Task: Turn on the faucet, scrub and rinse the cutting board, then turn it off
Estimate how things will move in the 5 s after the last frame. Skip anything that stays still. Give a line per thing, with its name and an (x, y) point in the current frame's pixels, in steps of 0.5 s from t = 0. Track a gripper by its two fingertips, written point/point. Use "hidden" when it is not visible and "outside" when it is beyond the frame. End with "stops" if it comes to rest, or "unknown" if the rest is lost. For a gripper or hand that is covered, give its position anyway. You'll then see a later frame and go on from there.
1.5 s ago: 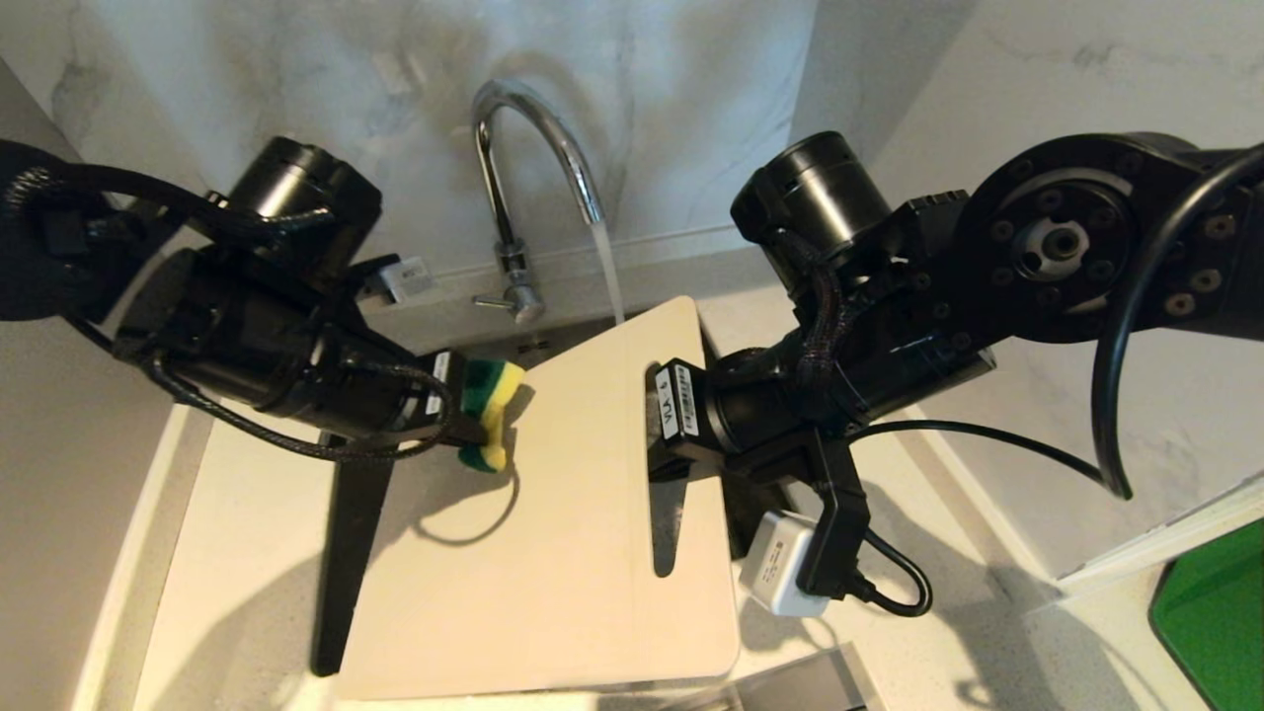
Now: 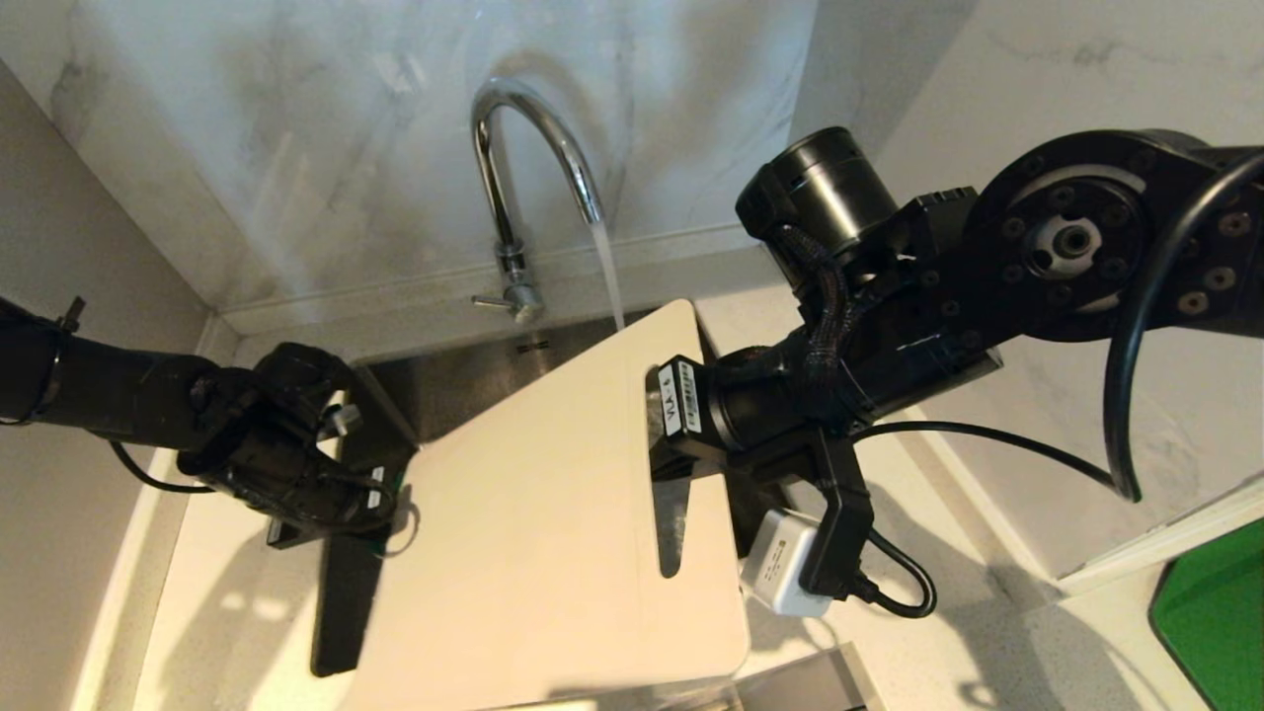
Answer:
yellow and green sponge: (397, 500) (421, 466) (445, 432) (462, 418) (453, 482) (444, 546) (396, 561) (364, 547) (436, 465) (488, 409) (461, 462)
robot's left gripper: (383, 538)/(384, 537) (345, 453)/(346, 452) (340, 377)/(341, 376) (467, 467)/(469, 466) (480, 549)/(482, 548) (439, 585)/(441, 584) (378, 617)/(380, 617) (322, 547)/(323, 546) (327, 420)/(329, 419) (500, 457)/(502, 456) (474, 507)/(476, 507)

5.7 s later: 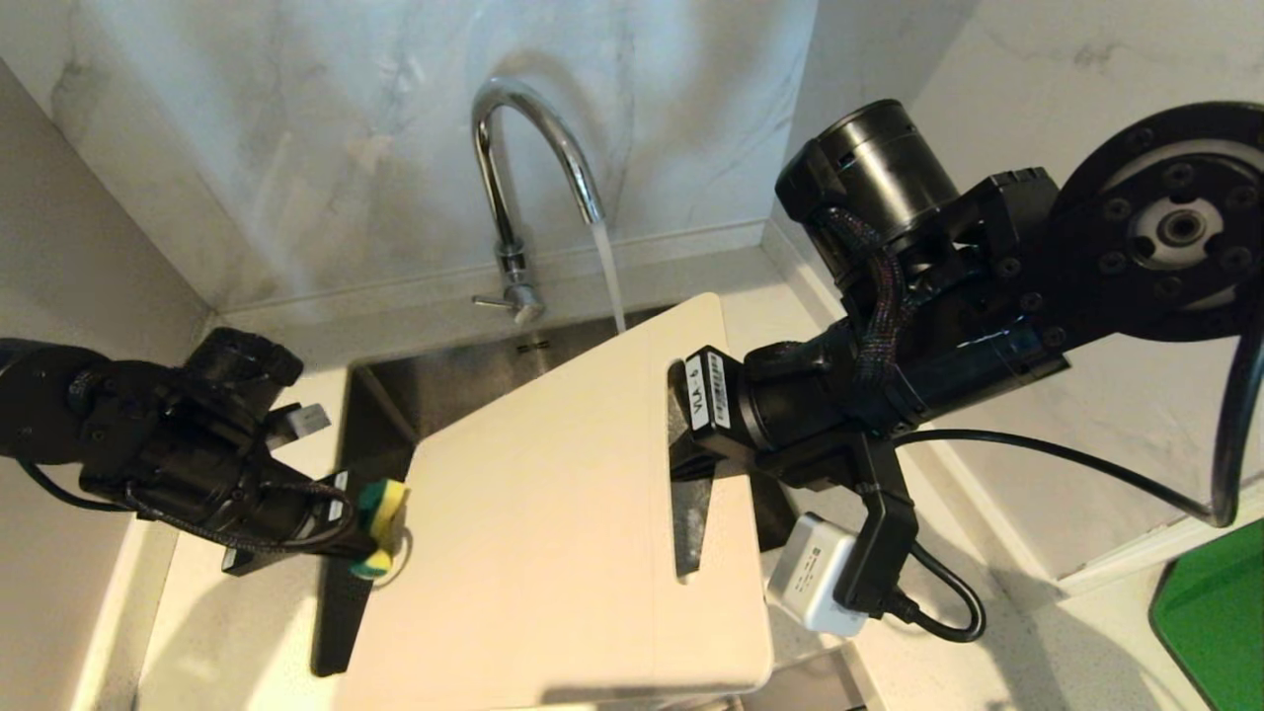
cream cutting board: (579, 537) (579, 540) (579, 539) (579, 539) (584, 542) (593, 495) (594, 465) (589, 456) (587, 463) (589, 462) (595, 448)
yellow and green sponge: (379, 529) (328, 477) (379, 468) (473, 592) (470, 628) (470, 605) (449, 608) (393, 626) (347, 603) (311, 583) (275, 571)
robot's left gripper: (362, 555)/(363, 555) (318, 520)/(319, 519) (371, 500)/(372, 499) (456, 653)/(459, 653) (437, 688)/(440, 688) (449, 657)/(451, 657) (445, 662)/(447, 662) (390, 657)/(391, 657) (332, 630)/(334, 629) (287, 614)/(289, 613) (255, 597)/(257, 596)
robot's right gripper: (673, 473)/(664, 469) (674, 475)/(664, 471) (674, 474)/(665, 471) (678, 480)/(668, 476) (684, 486)/(674, 482) (689, 451)/(680, 447) (683, 417)/(674, 412) (685, 413)/(676, 407) (688, 425)/(678, 420) (695, 432)/(686, 427) (702, 421)/(693, 416)

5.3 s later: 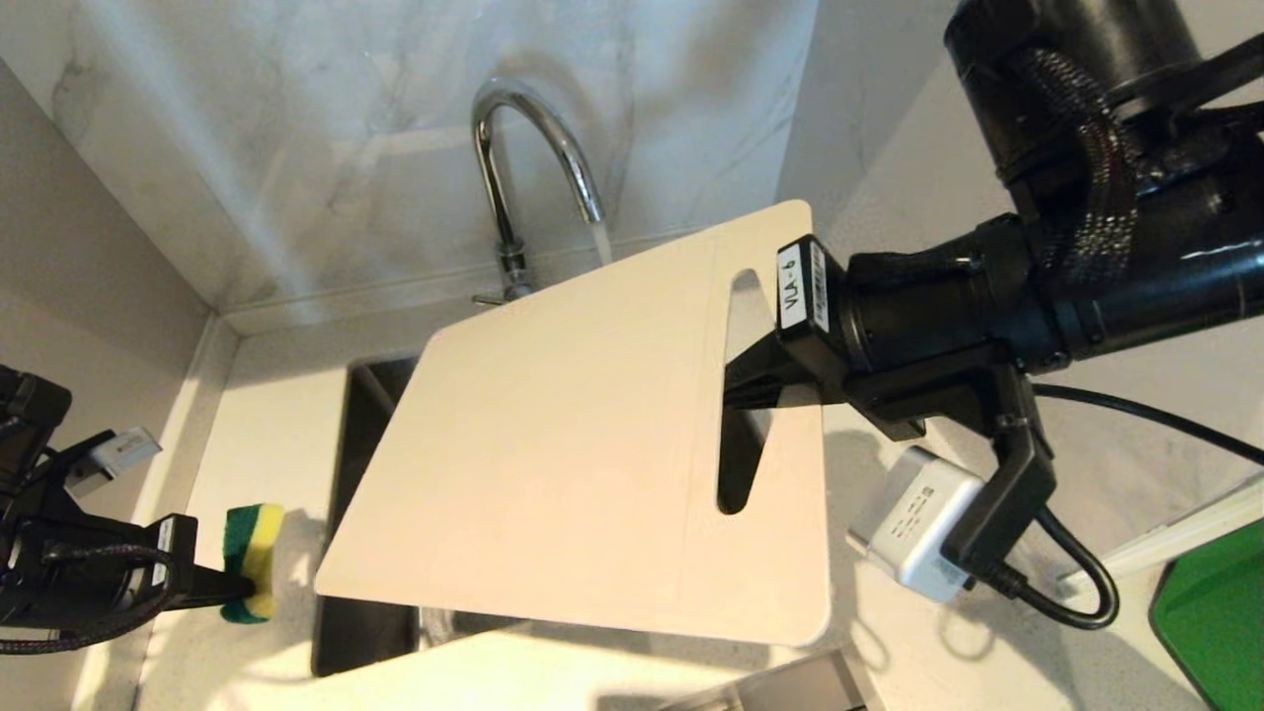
cream cutting board: (598, 438) (703, 389) (777, 292) (820, 361) (859, 456) (865, 519) (885, 547) (879, 557) (848, 566) stops
yellow and green sponge: (251, 563) (247, 581) (236, 598) (235, 606) (235, 612) (238, 618) (245, 615) (256, 613) (269, 619) (275, 622) (278, 627)
robot's left gripper: (240, 597)/(242, 597) (235, 617)/(236, 616) (223, 634)/(225, 633) (218, 638)/(219, 637) (219, 642)/(221, 641) (221, 655)/(223, 654) (231, 652)/(233, 651) (238, 648)/(239, 647) (255, 653)/(256, 652) (264, 655)/(265, 654) (264, 660)/(265, 659)
robot's right gripper: (722, 397)/(713, 391) (824, 356)/(815, 346) (907, 310)/(906, 294) (968, 370)/(974, 355) (958, 503)/(961, 492) (934, 583)/(935, 573) (951, 586)/(951, 576) (923, 610)/(921, 600) (929, 670)/(925, 657) outside/(922, 700) outside/(877, 694)

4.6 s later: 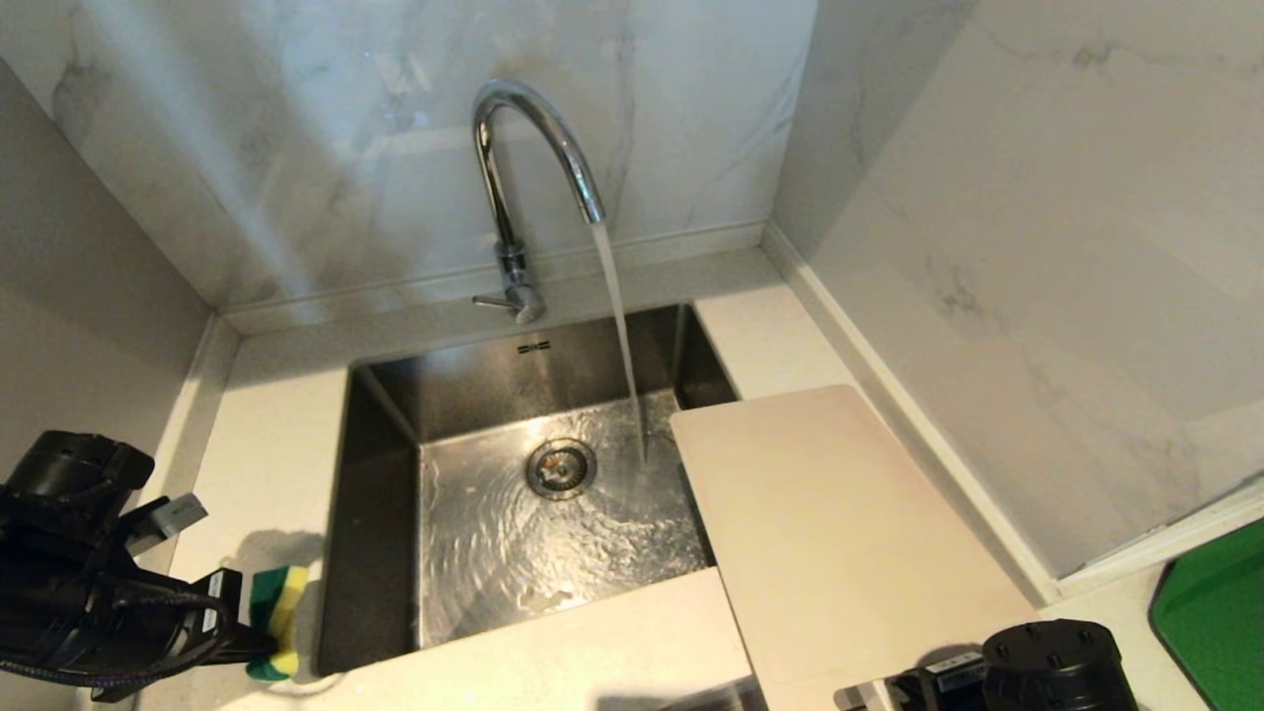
cream cutting board: (851, 571) (842, 569) (835, 573) (829, 573) (822, 557) (821, 556) (815, 539) (806, 523) stops
yellow and green sponge: (277, 622) (278, 628) (283, 628) (287, 626) (289, 624) (296, 622) (294, 619) (289, 609) (280, 600) (260, 602) (247, 594)
robot's left gripper: (264, 655)/(266, 654) (265, 661)/(266, 660) (268, 661)/(270, 660) (273, 655)/(275, 654) (278, 653)/(280, 652) (284, 651)/(286, 650) (283, 648)/(285, 647) (278, 641)/(279, 640) (272, 633)/(274, 632) (250, 638)/(252, 637) (237, 631)/(238, 630)
robot's right gripper: outside/(909, 696) outside/(876, 699) outside outside outside/(847, 694) outside/(838, 676) outside/(839, 644) outside/(841, 615) (867, 709)/(869, 594) (889, 618)/(906, 569) (970, 415)/(972, 414)

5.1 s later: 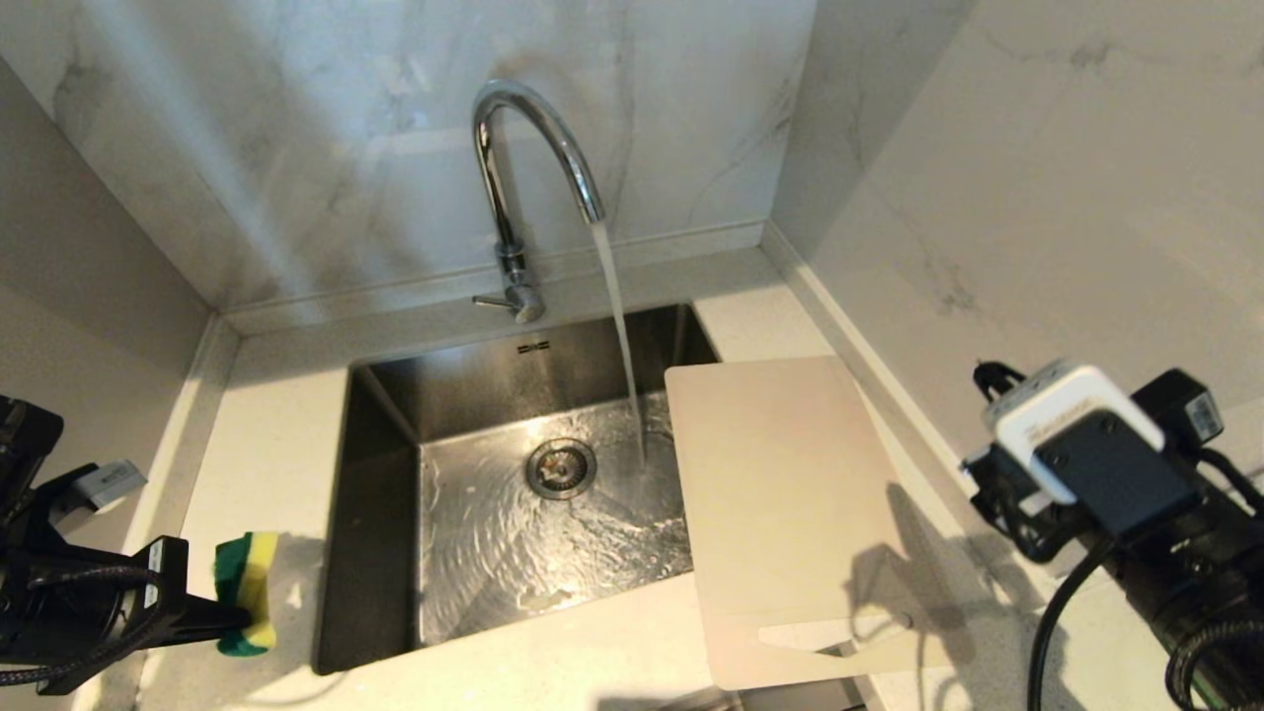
yellow and green sponge: (245, 592) (244, 587) (257, 591) (256, 595) (257, 600) (261, 604) (269, 608) (269, 613) (270, 618) (253, 637) (223, 664)
robot's left gripper: (237, 630)/(239, 628) (236, 625)/(237, 624) (249, 630)/(250, 629) (249, 631)/(250, 630) (250, 639)/(252, 638) (251, 642)/(253, 640) (259, 646)/(261, 644) (263, 650)/(265, 649) (265, 654)/(267, 653) (212, 705)/(214, 704) outside
robot's right gripper: (981, 379)/(983, 378) (1088, 183)/(1091, 182) (1237, 335)/(1241, 335) outside outside outside outside outside outside outside outside

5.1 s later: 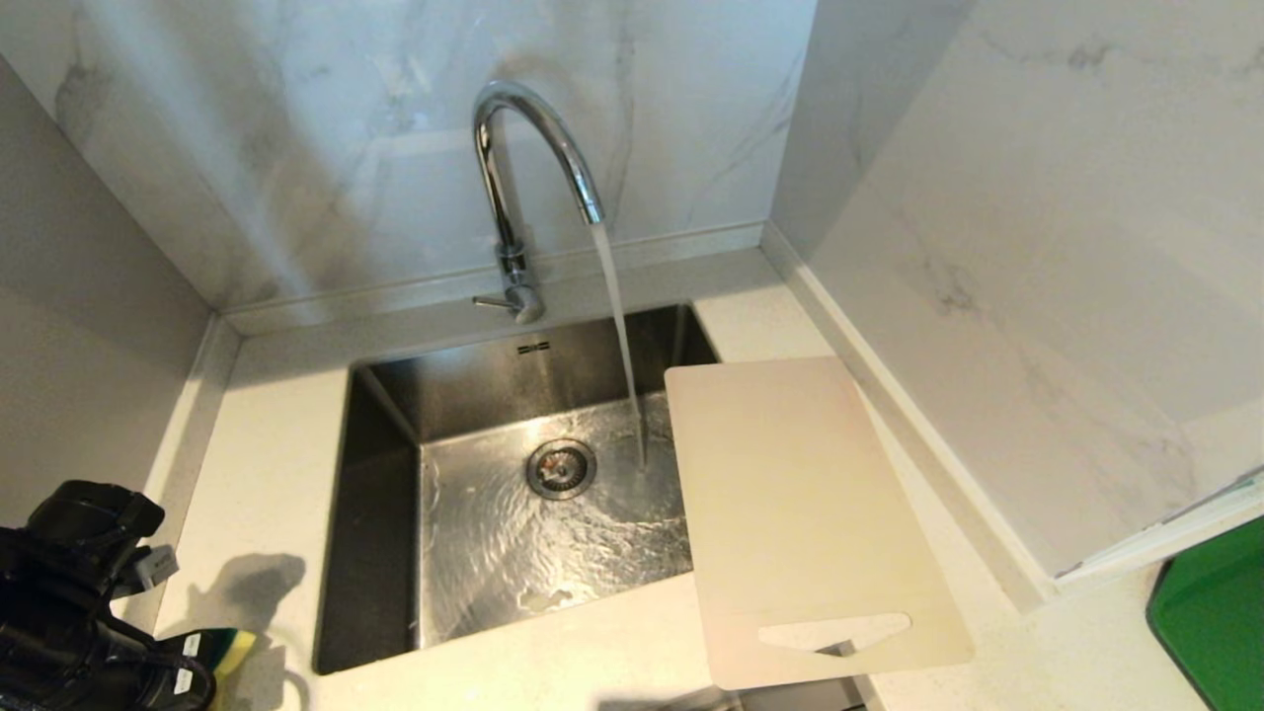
robot's left gripper: outside outside (160, 660)/(230, 634) (316, 519)/(318, 518) (463, 429)/(464, 428) (497, 327)/(498, 326) (513, 284)/(514, 283) (524, 310)/(525, 309) (515, 308)/(515, 308) (502, 297)/(502, 296) (485, 292)/(485, 291)

